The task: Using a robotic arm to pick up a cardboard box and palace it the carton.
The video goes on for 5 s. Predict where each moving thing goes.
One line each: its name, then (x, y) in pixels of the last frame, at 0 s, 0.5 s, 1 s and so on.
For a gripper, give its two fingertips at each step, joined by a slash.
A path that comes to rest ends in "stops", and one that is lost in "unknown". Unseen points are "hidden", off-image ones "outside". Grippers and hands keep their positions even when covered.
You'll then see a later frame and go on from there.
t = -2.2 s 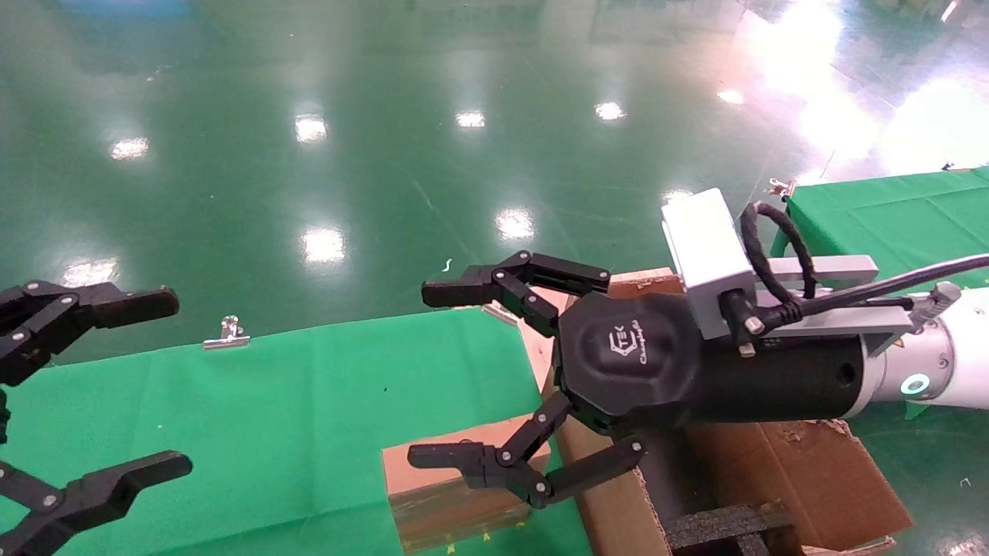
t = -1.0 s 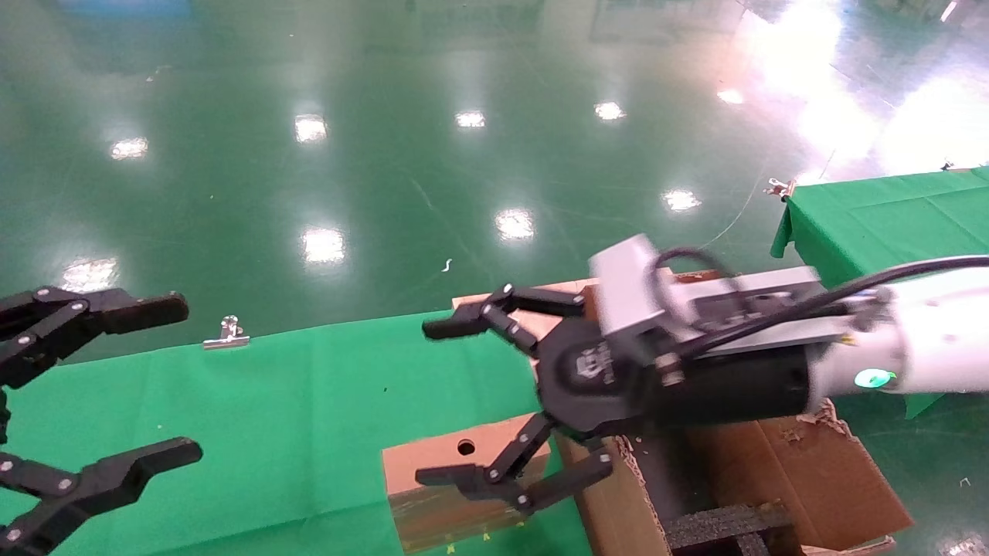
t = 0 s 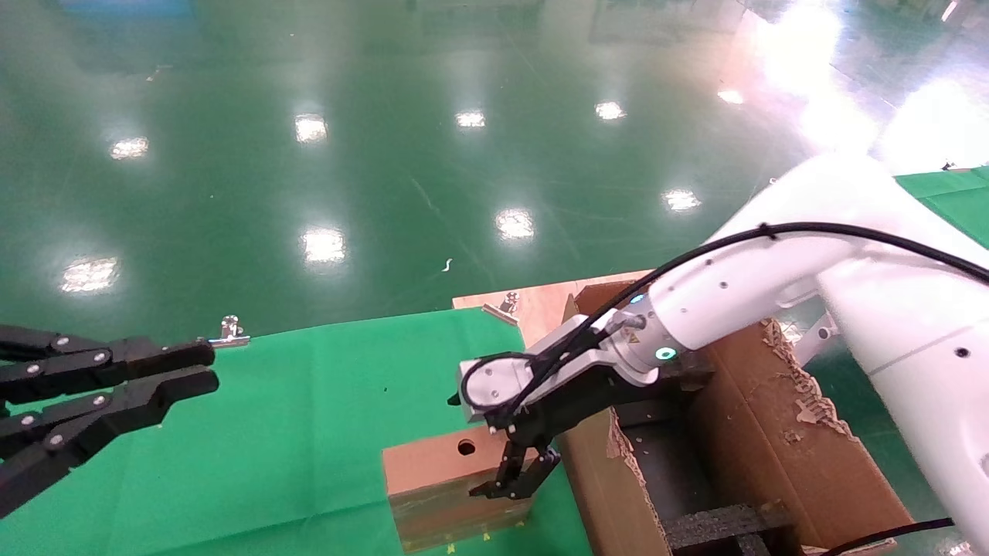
small cardboard box: (465, 480) (465, 480) (465, 479) (467, 457) (484, 365) (502, 273) (572, 259) (678, 296) (783, 334) (784, 348) (785, 371)
robot's left gripper: (97, 405)/(93, 371) (97, 392)/(96, 382) (96, 405)/(93, 370) (86, 440)/(77, 346) (66, 472)/(56, 330) (60, 480)/(49, 327) stops
robot's right gripper: (473, 484)/(455, 412) (483, 481)/(459, 414) (480, 478)/(459, 419) (472, 470)/(459, 431) (460, 407)/(455, 389) (495, 260)/(492, 242) (611, 220)/(610, 203) (768, 270)/(770, 253) (798, 319)/(800, 302) (787, 329)/(791, 314) (789, 349)/(799, 340)

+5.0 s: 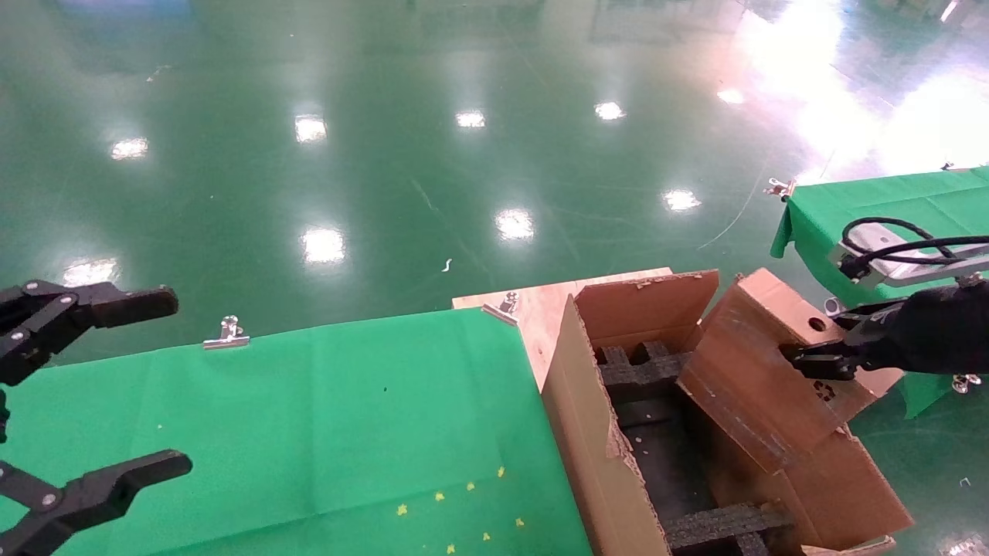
small cardboard box: (785, 371) (794, 392) (784, 404) (785, 396) (782, 400) (770, 416) (758, 429) (746, 441) (741, 447) stops
robot's right gripper: (789, 349)/(799, 340) (798, 366)/(810, 360) (784, 381)/(797, 377) (793, 363)/(807, 360) (791, 366)/(803, 363) (777, 397)/(788, 394) (759, 424)/(769, 421) (744, 438)/(752, 435) (733, 447)/(740, 444) (731, 444)/(741, 440) (724, 434)/(750, 424)

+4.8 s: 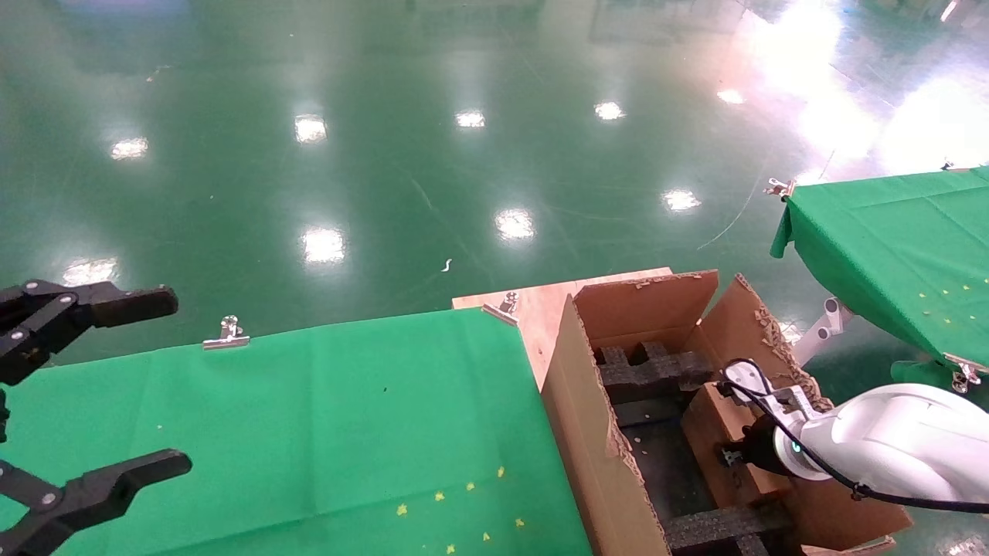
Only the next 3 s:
small cardboard box: (737, 448) (730, 451) (724, 454) stops
robot's right gripper: (728, 438)/(746, 430) (717, 423)/(754, 408) (672, 318)/(720, 299) (629, 224)/(681, 201) (610, 248)/(659, 224) (550, 310)/(591, 278) (481, 366)/(513, 317)

